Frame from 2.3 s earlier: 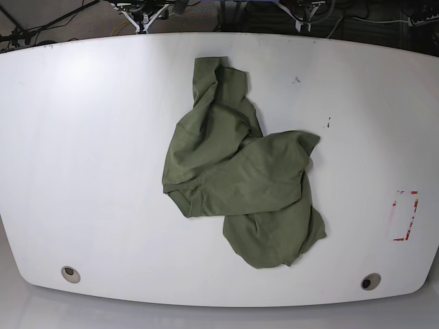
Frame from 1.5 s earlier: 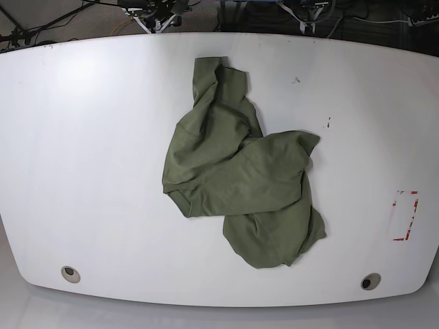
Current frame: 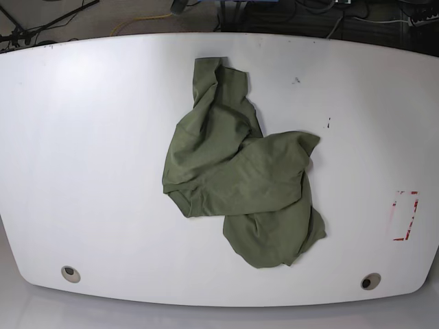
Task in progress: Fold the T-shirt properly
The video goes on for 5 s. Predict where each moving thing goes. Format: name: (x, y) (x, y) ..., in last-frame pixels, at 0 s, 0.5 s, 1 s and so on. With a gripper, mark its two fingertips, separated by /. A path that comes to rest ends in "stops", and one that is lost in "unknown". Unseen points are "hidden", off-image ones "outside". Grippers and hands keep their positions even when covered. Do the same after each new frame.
robot's left gripper: outside (353, 16)/(329, 13) (358, 39)/(325, 36) (360, 47)/(326, 45) (360, 51)/(327, 49) (361, 55)/(327, 53) (366, 58)/(332, 57) (367, 69)/(333, 68) (364, 77)/(330, 76) (368, 86)/(334, 86) (384, 135)/(351, 138)
robot's right gripper: outside (120, 16)/(110, 16) (116, 69)/(105, 70) (130, 126)/(104, 134) (163, 174)/(139, 185) (201, 193)/(180, 202) (218, 201)/(198, 207) (214, 204)/(193, 209) (224, 203)/(202, 207) (216, 209)/(215, 210) (193, 215)/(192, 215)

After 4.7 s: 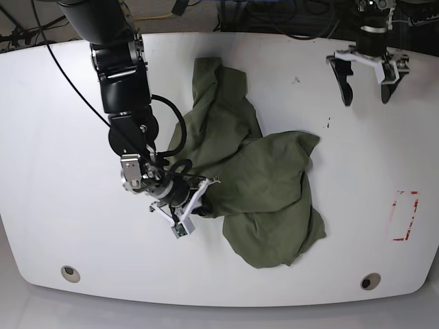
olive green T-shirt: (244, 171) (239, 170) (228, 168) (226, 165) (225, 164) (226, 162) (230, 158) (233, 155) stops
robot's left gripper: (385, 102)/(351, 104) (382, 161)/(349, 166) (348, 196)/(318, 201) (333, 202)/(308, 213) (322, 208)/(308, 215) (317, 202)/(316, 202) (345, 173)/(345, 173) (366, 133)/(364, 133) (387, 177)/(354, 180) (383, 185)/(355, 191) (361, 192)/(336, 198)
robot's right gripper: (211, 210)/(210, 210) (175, 205)/(174, 205) (138, 189)/(137, 189) (136, 172)/(134, 173) (130, 169)/(129, 170) (131, 170)/(130, 171) (131, 171)/(129, 171) (133, 173)/(132, 173) (139, 173)/(137, 173) stops

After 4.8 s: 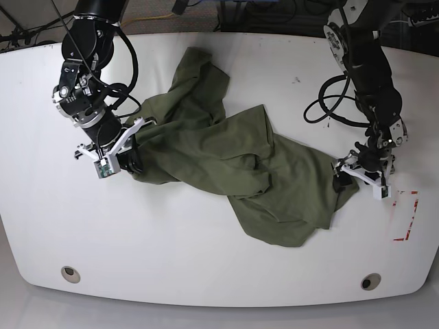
olive green T-shirt: (233, 155) (231, 155) (230, 164) (230, 209) (246, 250) (243, 220) (235, 171) (238, 161) (239, 158) stops
robot's left gripper: (370, 188)/(344, 194) (341, 197)/(338, 198) (362, 203)/(361, 203) (402, 231)/(400, 231) (434, 265)/(433, 266) (404, 205)/(402, 205) (382, 137)/(378, 136) (396, 120)/(372, 117) (400, 122)/(377, 122) (381, 123)/(359, 122) (378, 122)/(355, 120)
robot's right gripper: (139, 173)/(138, 173) (137, 171)/(135, 171) (110, 201)/(108, 202) (81, 270)/(80, 270) outside (75, 232)/(74, 233) (89, 150)/(88, 150) (103, 133)/(84, 135) (82, 122)/(58, 118) (102, 97)/(80, 94) (135, 92)/(114, 91)

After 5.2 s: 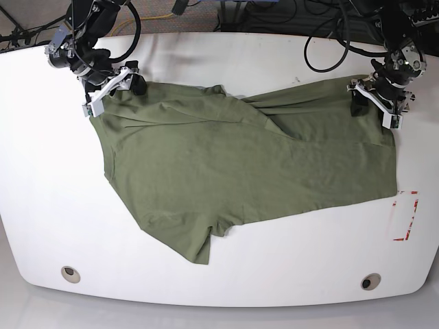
olive green T-shirt: (239, 158) (237, 152) (239, 151) (244, 154) (251, 158) (251, 158) (251, 158) (249, 155) (245, 149) (241, 144) (239, 141)
robot's left gripper: (381, 121)/(358, 119) (382, 118)/(363, 116) (387, 118)/(367, 115) (389, 116)/(369, 113) (389, 116)/(369, 113) (388, 116)/(369, 113) (386, 116)/(367, 113) (387, 116)/(368, 113) (387, 116)/(368, 113) (393, 119)/(374, 116) (394, 121)/(375, 118)
robot's right gripper: (140, 94)/(120, 93) (126, 86)/(124, 86) (124, 111)/(122, 111) (122, 142)/(121, 142) (115, 169)/(101, 167) (103, 133)/(83, 132) (111, 136)/(91, 135) (120, 139)/(113, 139) (112, 124)/(111, 124) (99, 109)/(98, 110) (103, 90)/(80, 101)

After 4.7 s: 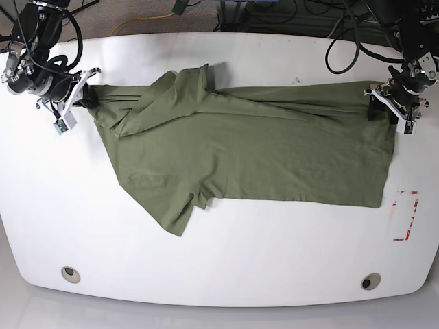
olive green T-shirt: (239, 142) (239, 141) (240, 140) (240, 140) (240, 141) (240, 140) (240, 140) (239, 140) (237, 137) (234, 123) (233, 115)
robot's left gripper: (394, 121)/(375, 118) (394, 121)/(375, 118) (392, 121)/(374, 119) (392, 121)/(373, 119) (391, 121)/(373, 119) (391, 121)/(373, 118) (394, 118)/(376, 116) (405, 113)/(386, 112) (396, 114)/(386, 114) (389, 87)/(383, 86) (395, 79)/(376, 76)
robot's right gripper: (94, 105)/(93, 106) (122, 88)/(99, 99) (159, 82)/(137, 91) (171, 89)/(158, 93) (165, 108)/(165, 108) (144, 139)/(143, 139) (123, 120)/(105, 127) (123, 82)/(105, 88) (114, 79)/(111, 80) (97, 75)/(95, 76) (100, 68)/(81, 79)

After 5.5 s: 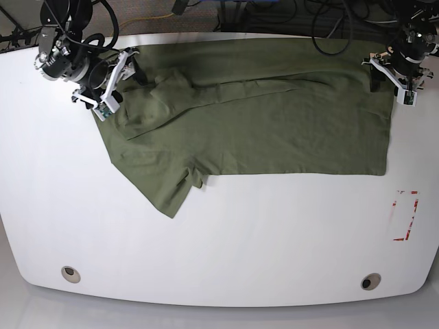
robot's left gripper: (399, 93)/(379, 90) (396, 92)/(376, 89) (388, 88)/(369, 85) (391, 91)/(372, 87) (412, 112)/(392, 111) (413, 112)/(393, 111) (413, 112)/(393, 111) (414, 128)/(393, 127) (411, 152)/(389, 156) (396, 165)/(372, 169) (371, 177)/(368, 177)
robot's right gripper: (140, 87)/(118, 101) (168, 91)/(148, 103) (158, 98)/(156, 100) (149, 89)/(135, 99) (127, 128)/(111, 135) (115, 174)/(101, 178) (125, 179)/(111, 181) (150, 183)/(139, 184) (148, 182)/(147, 182) stops

